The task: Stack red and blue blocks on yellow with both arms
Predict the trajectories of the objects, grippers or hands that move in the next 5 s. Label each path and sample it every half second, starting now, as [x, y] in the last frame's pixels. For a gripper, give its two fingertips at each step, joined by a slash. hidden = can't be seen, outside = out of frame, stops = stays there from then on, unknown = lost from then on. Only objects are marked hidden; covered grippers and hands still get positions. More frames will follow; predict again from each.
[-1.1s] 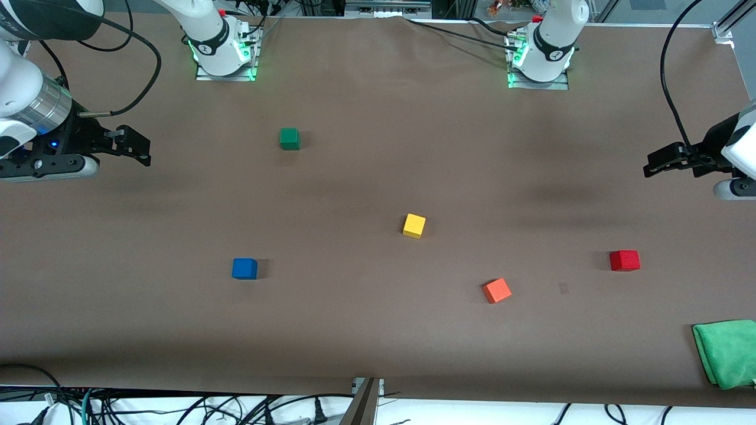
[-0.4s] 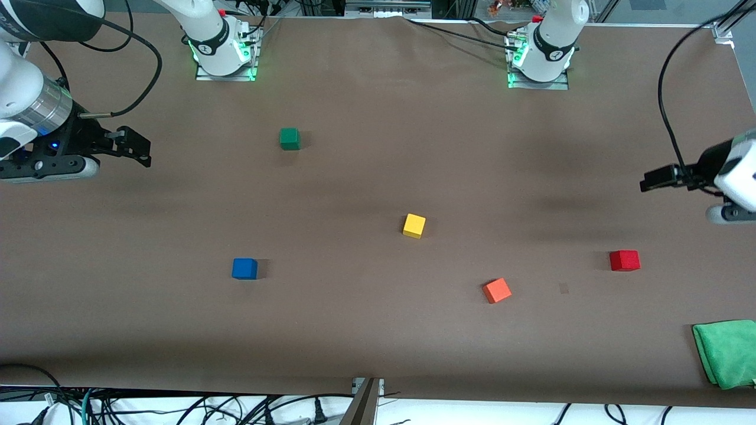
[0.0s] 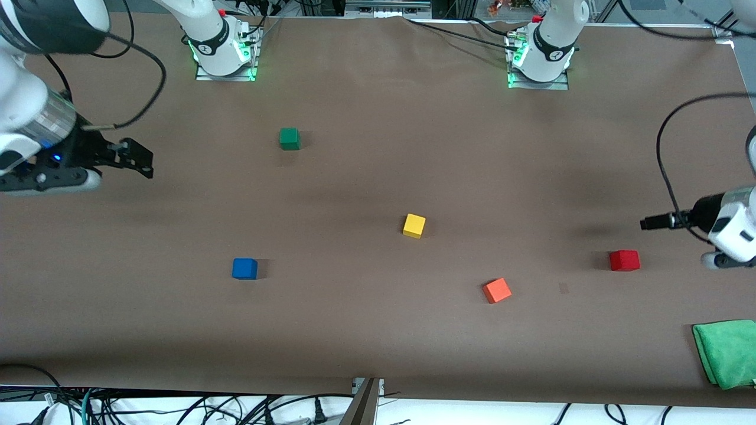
red block: [625, 260] [625, 260] [625, 260] [623, 260] [599, 259] [501, 247] hidden [416, 218] stops
blue block: [244, 269] [244, 269] [244, 269] [244, 269] [244, 269] [243, 268] [239, 261] [258, 258] [273, 259] [291, 254] [348, 227]
robot's left gripper: [643, 227]/[679, 223] [630, 252]/[663, 252] [616, 262]/[647, 261] [616, 257]/[637, 258] [600, 257]/[619, 259] [498, 242]/[516, 250] [420, 212]/[439, 219] [411, 211]/[428, 219] [408, 210]/[426, 217] [405, 217]/[437, 228] [505, 240]/[548, 243]
robot's right gripper: [104, 180]/[151, 176] [163, 216]/[202, 211] [218, 251]/[251, 246] [225, 258]/[257, 255] [230, 270]/[258, 267] [233, 274]/[253, 272] [229, 267]/[248, 264] [244, 261]/[265, 260] [261, 263]/[281, 263] [276, 258]/[296, 259] [338, 225]/[357, 231]

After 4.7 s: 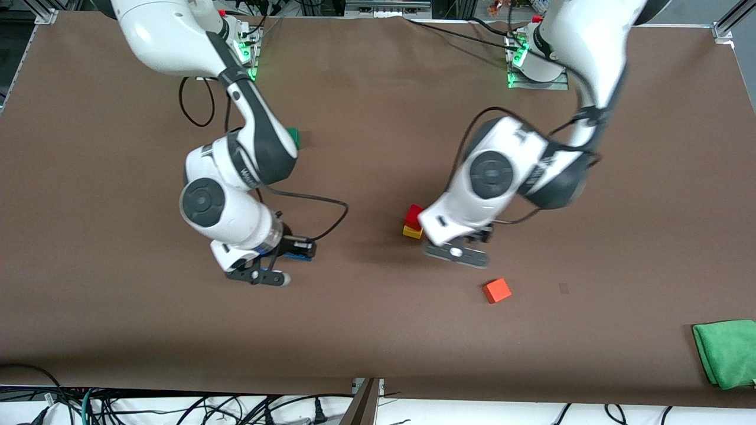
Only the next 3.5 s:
blue block: [299, 250] [383, 211] [412, 206] [415, 210] stops
robot's left gripper: [431, 229]/[468, 238] [556, 228]/[602, 227] [631, 188]/[681, 184] [639, 174]/[686, 167] stops
robot's right gripper: [289, 251]/[309, 254] [377, 207]/[396, 214] [405, 202]/[422, 210] [406, 209]/[423, 216] [405, 215]/[422, 222] [400, 211]/[428, 223] [385, 213]/[416, 227] [265, 216]/[303, 227]

